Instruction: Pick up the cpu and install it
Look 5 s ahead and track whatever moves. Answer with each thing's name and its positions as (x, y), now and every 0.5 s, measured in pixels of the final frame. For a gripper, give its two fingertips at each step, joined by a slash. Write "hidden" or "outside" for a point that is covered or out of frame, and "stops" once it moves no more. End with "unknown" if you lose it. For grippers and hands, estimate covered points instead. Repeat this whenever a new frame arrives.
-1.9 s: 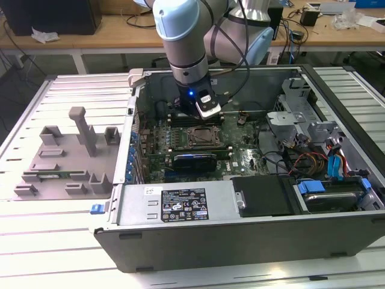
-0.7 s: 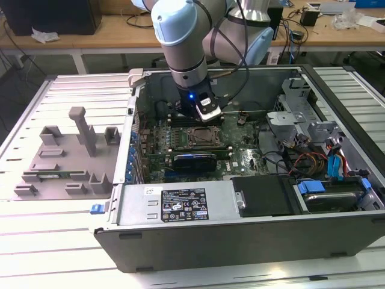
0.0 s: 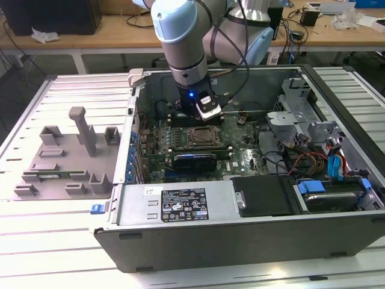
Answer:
gripper: (206, 124)/(206, 124) (206, 122)/(206, 122) (205, 125)/(205, 125) (204, 130)/(204, 130) (203, 135)/(203, 135) (205, 133)/(205, 133) stops

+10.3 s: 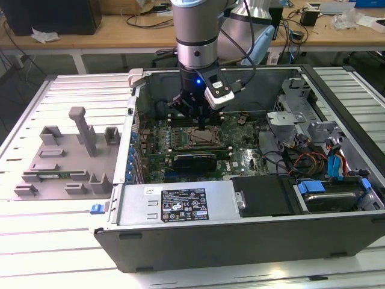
gripper: (203, 129)/(202, 129) (203, 132)/(203, 132) (203, 136)/(203, 136) (203, 139)/(203, 139) (202, 140)/(201, 140) (201, 141)/(201, 141) (200, 141)/(200, 141) stops

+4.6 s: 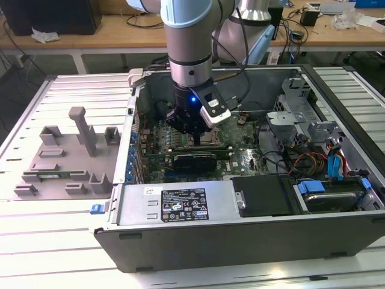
gripper: (198, 143)/(197, 143) (198, 143)/(197, 143) (197, 143)/(197, 143) (197, 143)/(197, 143) (197, 143)/(197, 143) (193, 143)/(193, 143) (190, 145)/(190, 145) stops

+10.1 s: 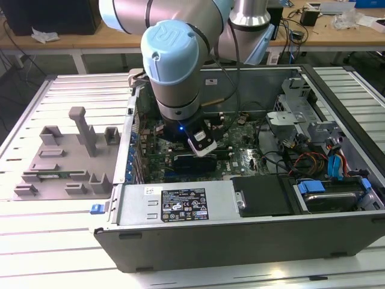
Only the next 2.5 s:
gripper: (187, 145)/(187, 145) (187, 142)/(187, 142) (188, 140)/(188, 140) (191, 142)/(191, 142) (198, 140)/(198, 140) (202, 136)/(201, 136)

